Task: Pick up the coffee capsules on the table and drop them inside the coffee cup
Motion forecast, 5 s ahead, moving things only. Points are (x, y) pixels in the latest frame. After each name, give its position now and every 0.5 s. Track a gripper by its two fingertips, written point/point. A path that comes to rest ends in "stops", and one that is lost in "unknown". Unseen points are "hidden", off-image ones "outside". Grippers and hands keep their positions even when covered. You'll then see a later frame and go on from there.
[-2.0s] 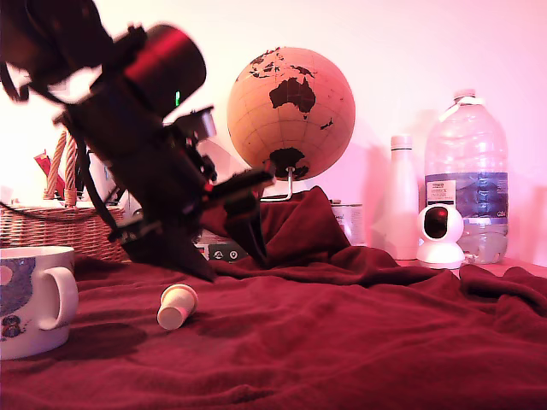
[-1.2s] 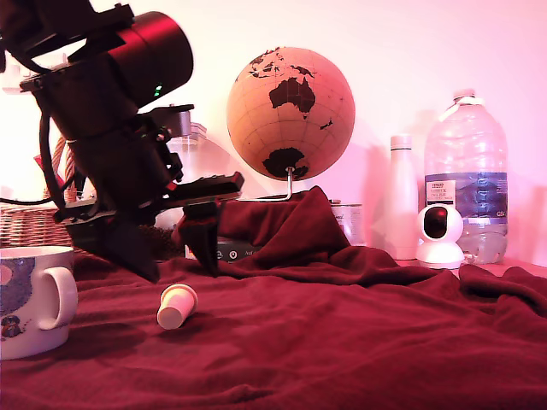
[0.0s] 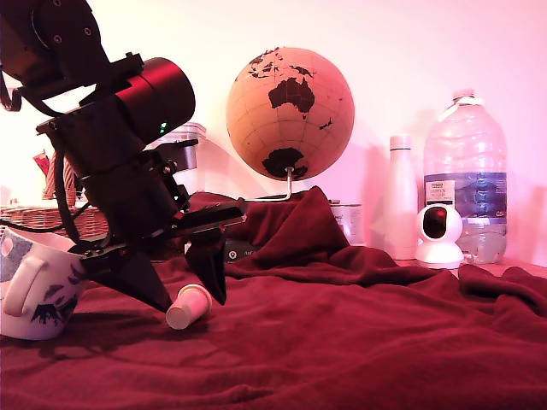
white coffee capsule: (190, 306) (190, 306) (186, 306) (186, 307) (186, 307) (186, 307) (186, 307) (187, 307) (190, 300) (193, 265) (196, 230)
white patterned coffee mug: (38, 284) (38, 284) (33, 286) (21, 296) stops
gripper: (171, 312)/(221, 302) (171, 312)/(221, 303) (170, 315)/(220, 308) (150, 310)/(200, 311) (150, 301)/(201, 306) (171, 300)/(222, 298) (165, 301)/(215, 297) (167, 321)/(215, 318) (179, 321)/(201, 320) (182, 323)/(202, 324) (196, 266)/(215, 265)

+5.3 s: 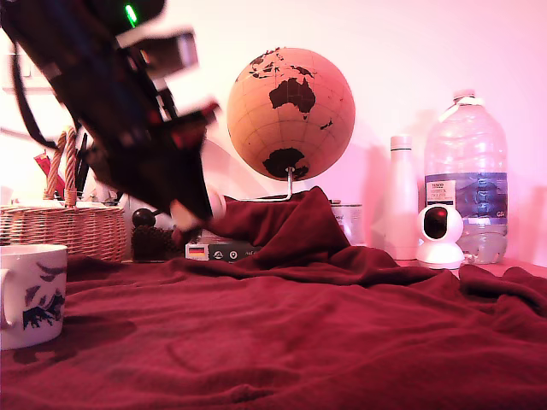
white coffee capsule: (198, 209) (190, 179) (142, 223) (79, 211) (27, 215) (15, 220) (12, 205) (17, 219) (21, 228) hidden hidden
gripper: (191, 225)/(209, 223) (182, 196)/(199, 192) (134, 236)/(152, 234) (72, 225)/(91, 223) (15, 231)/(37, 228) (2, 235)/(24, 233) outside/(19, 218) outside/(24, 229) (4, 244)/(28, 240) (4, 243)/(29, 240) outside/(48, 237)

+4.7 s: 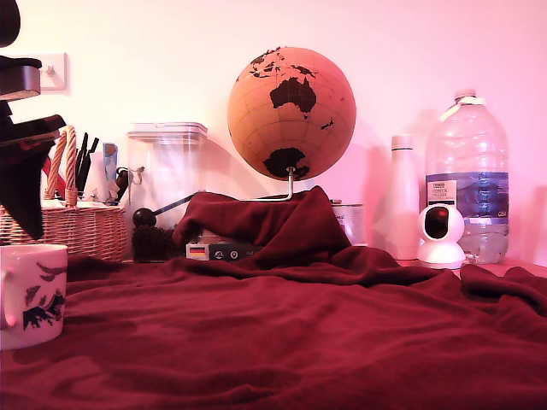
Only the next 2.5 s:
gripper: outside/(38, 238) outside/(50, 236) (24, 165)/(42, 162) (31, 94)/(31, 94) outside outside

